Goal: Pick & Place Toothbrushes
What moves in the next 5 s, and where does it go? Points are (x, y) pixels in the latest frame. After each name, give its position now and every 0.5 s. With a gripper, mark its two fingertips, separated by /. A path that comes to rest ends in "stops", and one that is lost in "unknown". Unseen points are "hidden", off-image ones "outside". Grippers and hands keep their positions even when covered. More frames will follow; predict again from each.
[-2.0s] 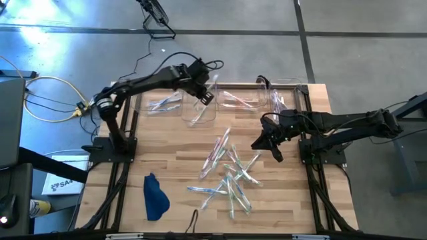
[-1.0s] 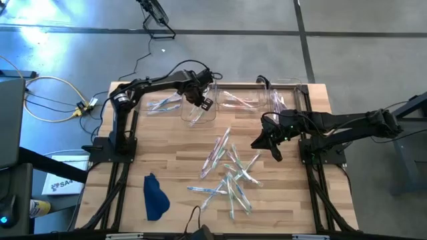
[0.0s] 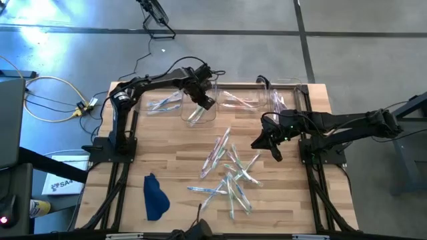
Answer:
robot's left gripper: (205, 106)/(206, 106) (208, 94)/(209, 96) (221, 114)/(222, 116) (224, 136)/(224, 139) (232, 159)/(231, 162) (233, 164)/(232, 167) (233, 163)/(232, 165) (238, 159)/(237, 162) (236, 154)/(236, 157) (236, 158)/(235, 161) (229, 144)/(228, 147)
robot's right gripper: (252, 147)/(251, 145) (251, 147)/(251, 145) (251, 147)/(251, 145) (251, 147)/(251, 145) (254, 149)/(254, 147) (256, 152)/(256, 150) (256, 155)/(256, 153) (252, 147)/(252, 146) (251, 146)/(251, 145) stops

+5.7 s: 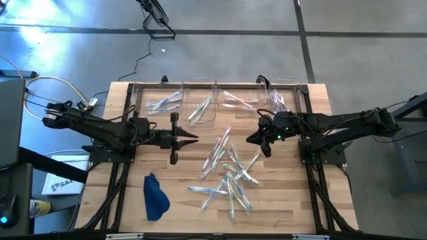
wrapped purple toothbrush: (239, 166) (239, 166) (239, 166) (239, 166) (239, 166) (239, 166) (239, 166) (239, 168) (238, 168) (242, 158) (247, 142)
robot's left gripper: (199, 138)/(199, 141) (189, 134)/(189, 137) (189, 136)/(189, 139) (189, 139)/(189, 142) (189, 142)/(189, 144) stops
robot's right gripper: (246, 141)/(246, 140) (245, 149)/(245, 149) (243, 147)/(243, 147) (245, 163)/(245, 163) (248, 168)/(249, 168) (247, 173)/(251, 168) (245, 176)/(249, 171) (245, 176)/(248, 172) (247, 175)/(248, 174) (248, 171)/(248, 171) (254, 150)/(255, 150)

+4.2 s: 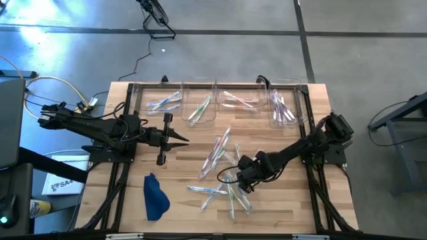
wrapped purple toothbrush: (238, 167) (244, 151) (256, 126) (274, 101) (279, 102) (279, 105) (278, 107) stops
robot's right gripper: (248, 174)/(249, 173) (250, 165)/(250, 165) (263, 135)/(263, 135) (280, 112)/(280, 112) (286, 107)/(286, 107) (287, 110)/(287, 110) (283, 109)/(284, 109) (284, 108)/(287, 106) (278, 102)/(280, 101) (255, 109)/(256, 108) (251, 127)/(251, 126)

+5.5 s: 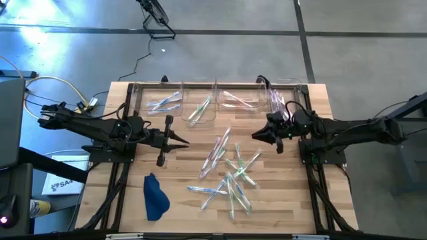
robot's left gripper: (190, 144)/(189, 147) (190, 142)/(189, 145) (190, 142)/(189, 145) (190, 143)/(189, 146) (190, 138)/(190, 141) (191, 123)/(191, 125) (200, 129)/(200, 131) (205, 138)/(206, 140) (208, 148)/(208, 148) (207, 152)/(207, 152) (207, 158)/(208, 159)
robot's right gripper: (252, 137)/(252, 135) (254, 146)/(253, 145) (255, 152)/(255, 151) (255, 152)/(255, 151) (253, 147)/(253, 146) (253, 147)/(253, 146) (252, 151)/(252, 150) (252, 148)/(252, 147) stops

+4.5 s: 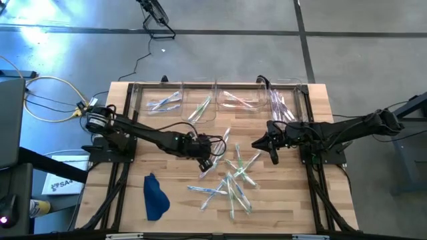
wrapped purple toothbrush: (211, 154) (211, 154) (211, 154) (212, 154) (215, 157) (222, 149) (232, 135) (248, 124) stops
wrapped orange toothbrush: (221, 145) (221, 145) (221, 145) (222, 145) (229, 150) (234, 153) stops
wrapped green toothbrush: (220, 153) (220, 153) (220, 153) (221, 153) (227, 157) (230, 161) stops
wrapped green toothbrush: (243, 173) (243, 173) (243, 173) (243, 173) (244, 177) (245, 182) stops
wrapped green toothbrush: (240, 162) (240, 162) (240, 162) (240, 162) (243, 166) (246, 170) stops
robot's left gripper: (207, 152)/(207, 152) (207, 158)/(208, 159) (204, 157)/(207, 162) (207, 162)/(210, 166) (207, 163)/(208, 165) (209, 155)/(209, 155) (224, 137)/(224, 138) (239, 124)/(239, 125) stops
robot's right gripper: (252, 146)/(252, 145) (252, 145)/(252, 144) (252, 145)/(252, 144) (252, 146)/(252, 144) (253, 146)/(253, 144) (253, 146)/(253, 145) (252, 147)/(252, 146) (254, 129)/(253, 127) (263, 125)/(262, 116) (259, 125)/(258, 116) (255, 123)/(254, 115)

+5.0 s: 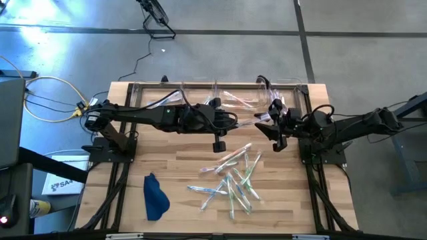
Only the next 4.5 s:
wrapped purple toothbrush: (250, 122) (250, 122) (250, 122) (248, 122) (256, 113) (271, 100) (278, 96) (279, 98) (278, 102) (278, 105)
robot's left gripper: (238, 125)/(238, 126) (238, 125)/(238, 126) (237, 122)/(238, 127) (239, 117)/(239, 129) (230, 102)/(231, 116) (224, 102)/(225, 116) (221, 101)/(222, 114) stops
robot's right gripper: (255, 123)/(254, 115) (255, 120)/(255, 119) (255, 119)/(254, 119) (252, 118)/(252, 117) (261, 107)/(261, 107) (279, 93)/(280, 93) (277, 93)/(277, 93) (290, 84)/(290, 84) (286, 93)/(286, 93) (281, 98)/(282, 98)

